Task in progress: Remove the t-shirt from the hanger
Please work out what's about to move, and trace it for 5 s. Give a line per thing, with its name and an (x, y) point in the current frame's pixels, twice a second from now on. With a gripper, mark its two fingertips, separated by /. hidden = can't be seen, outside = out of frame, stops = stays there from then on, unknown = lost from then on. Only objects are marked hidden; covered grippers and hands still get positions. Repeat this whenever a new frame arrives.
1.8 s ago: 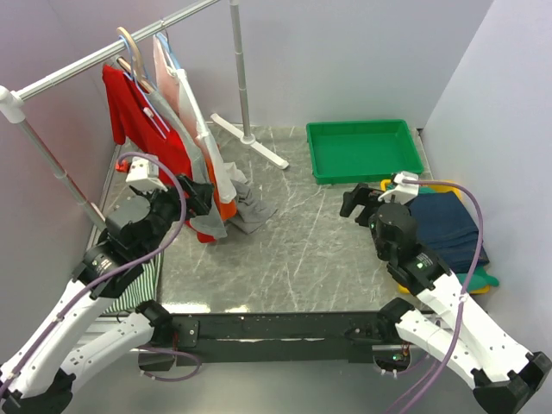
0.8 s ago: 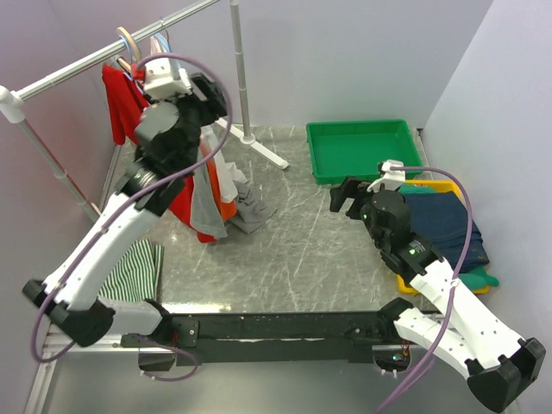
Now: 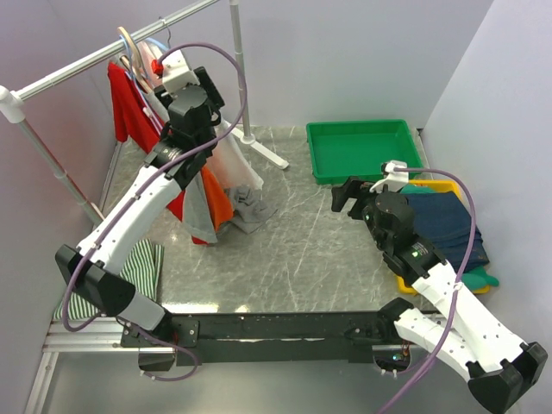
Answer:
white t-shirt: (205, 125) (200, 124) (209, 120) (236, 147) (266, 144) (289, 145) (286, 175) (284, 206) (279, 222) (276, 226) (276, 226)
light blue plastic hanger: (179, 72) (181, 70) (199, 62) (246, 94) (271, 87) (285, 85) (285, 118) (285, 151) (283, 172) (279, 178) (278, 176)
robot's left gripper: (182, 93)/(204, 83) (193, 90)/(195, 89) (211, 83)/(214, 83) (240, 133)/(243, 134) (250, 132)/(252, 135) (248, 144)/(250, 147) (265, 199)/(267, 201) (262, 181)/(264, 183) (260, 196)/(261, 197) (259, 205)/(261, 206) (256, 202)/(258, 203)
robot's right gripper: (335, 188)/(364, 192) (338, 187)/(367, 192) (340, 186)/(370, 192) (351, 178)/(382, 184) (379, 137)/(415, 141) (386, 139)/(423, 139) (360, 143)/(398, 129) (323, 167)/(350, 149) (295, 184)/(315, 160) (285, 175)/(308, 151) (281, 169)/(302, 150)

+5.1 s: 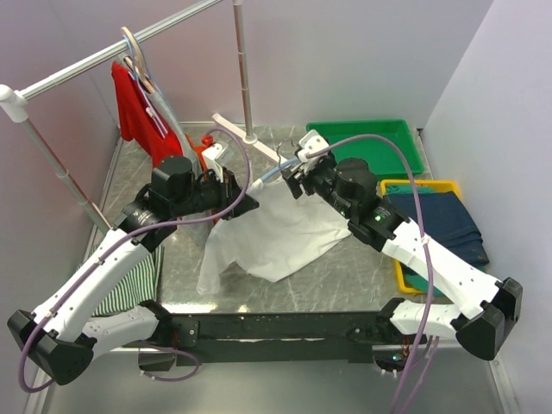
robot's right gripper: (282, 170)/(303, 151) (283, 169)/(305, 151) (281, 165)/(296, 152) (290, 155)/(290, 155) (287, 169)/(296, 162) (292, 170)/(303, 164) (284, 170)/(297, 162) (276, 165)/(290, 156) (281, 156)/(296, 149) (291, 153)/(291, 153) (306, 147)/(306, 147)

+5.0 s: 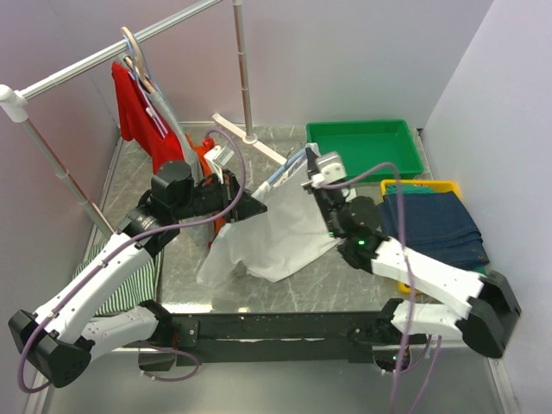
white t-shirt: (278, 222) (279, 222) (286, 221) (296, 187) (292, 193) (292, 196) (295, 194) (297, 192) (305, 201) (300, 197) (301, 191)
light blue plastic hanger: (284, 173) (284, 174) (305, 180) (309, 132) (305, 138) (308, 143) (306, 143) (303, 140) (307, 146) (317, 144) (323, 139)
robot's left gripper: (265, 207)/(266, 207) (262, 209)/(263, 210) (275, 206)/(276, 207) (277, 154)/(277, 155) (271, 162)/(271, 163) (271, 166)/(271, 166) (266, 165)/(266, 165) (263, 164)/(263, 164) (267, 159)/(267, 159) (278, 154)/(276, 153) (272, 130)/(281, 135)
robot's right gripper: (307, 147)/(307, 147) (318, 148)/(337, 136) (325, 166)/(341, 159) (339, 125)/(357, 109) (322, 147)/(338, 135) (337, 139)/(356, 122) (327, 143)/(341, 123) (322, 138)/(335, 119) (333, 149)/(334, 148) (343, 148)/(346, 145) (351, 143)/(354, 140)

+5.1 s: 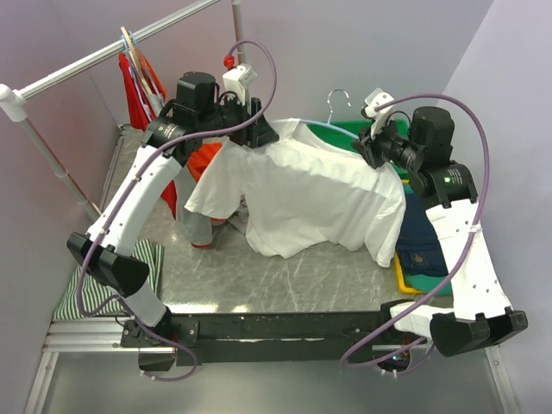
white t-shirt: (301, 190) (318, 176) (331, 163) (330, 165) (321, 164) (322, 165) (337, 161) (322, 170) (303, 181) (297, 184) (294, 189)
light blue plastic hanger: (324, 137) (337, 127) (349, 115) (352, 118) (352, 123) (357, 121) (363, 108) (342, 118) (311, 128) (300, 134) (294, 141)
robot's left gripper: (265, 132)/(278, 138) (236, 115)/(260, 121) (228, 102)/(252, 107) (247, 111)/(247, 111) (209, 100)/(209, 100) (212, 111)/(212, 111) (216, 110)/(238, 107) (239, 57)/(257, 69) (273, 90)/(285, 103) (287, 112)/(291, 125) (294, 126)/(295, 132)
robot's right gripper: (353, 142)/(356, 139) (372, 126)/(375, 124) (384, 122)/(386, 120) (386, 123)/(388, 121) (384, 134)/(386, 132) (392, 134)/(394, 133) (399, 118)/(401, 116) (377, 127)/(379, 125) (342, 133)/(343, 131) (334, 134)/(335, 132) (323, 142)/(324, 140)

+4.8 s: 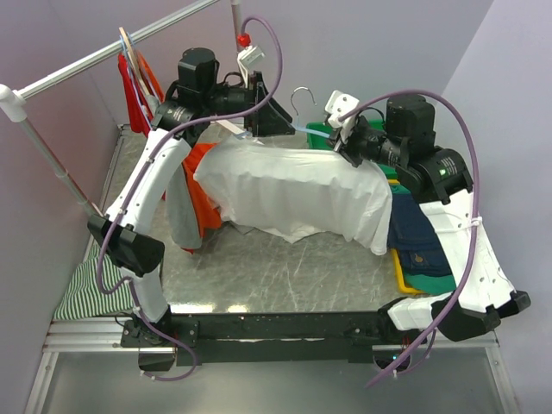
white t-shirt: (295, 188) (293, 191) (291, 191) (285, 186) (279, 179) (271, 177) (267, 176) (268, 179) (275, 178) (277, 178) (270, 176)
light blue plastic hanger: (294, 140) (293, 142) (290, 142) (280, 133) (270, 123) (261, 119) (257, 117) (259, 122) (264, 127) (266, 125) (260, 119)
robot's left gripper: (292, 121)/(295, 131) (296, 134)/(296, 135) (298, 134)/(298, 135) (289, 131)/(289, 132) (276, 108)/(276, 109) (265, 107)/(266, 107) (264, 106)/(265, 107) (262, 113)/(263, 114) (265, 117)/(266, 117) (264, 114)/(265, 115) (255, 103)/(256, 104)
robot's right gripper: (325, 141)/(326, 139) (323, 144)/(324, 142) (323, 139)/(331, 129) (368, 119)/(380, 108) (350, 147)/(359, 137) (339, 152)/(345, 144) (327, 146)/(327, 146) (348, 146)/(348, 146) (371, 122)/(371, 122) (383, 124)/(383, 124) (357, 125)/(368, 123)

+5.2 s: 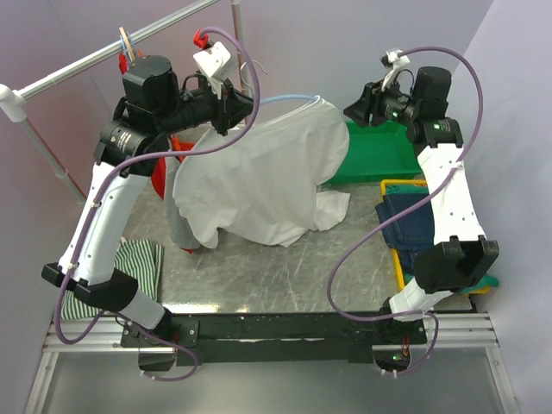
white t-shirt: (265, 173) (263, 176) (261, 179) (263, 180) (265, 181) (277, 178) (284, 176) (281, 179) (296, 187) (330, 199) (323, 201)
light blue plastic hanger: (256, 116) (257, 119) (257, 122) (258, 122) (258, 123) (271, 122) (278, 121) (278, 117) (308, 144) (365, 208) (361, 218)
robot's left gripper: (255, 104)/(256, 105) (254, 105)/(255, 106) (257, 110)/(258, 112) (258, 110)/(259, 111) (256, 113)/(257, 114) (263, 119)/(264, 120) (260, 116)/(261, 117) (254, 117)/(254, 118) (230, 106)/(231, 108) (230, 90)/(230, 90) (252, 110)/(256, 115)
robot's right gripper: (343, 111)/(355, 106) (342, 135)/(350, 128) (339, 141)/(346, 129) (332, 144)/(335, 139) (344, 138)/(344, 138) (374, 121)/(374, 121) (379, 119)/(379, 119) (379, 123)/(379, 123) (388, 125)/(388, 125) (336, 141)/(336, 141) (338, 146)/(349, 149)

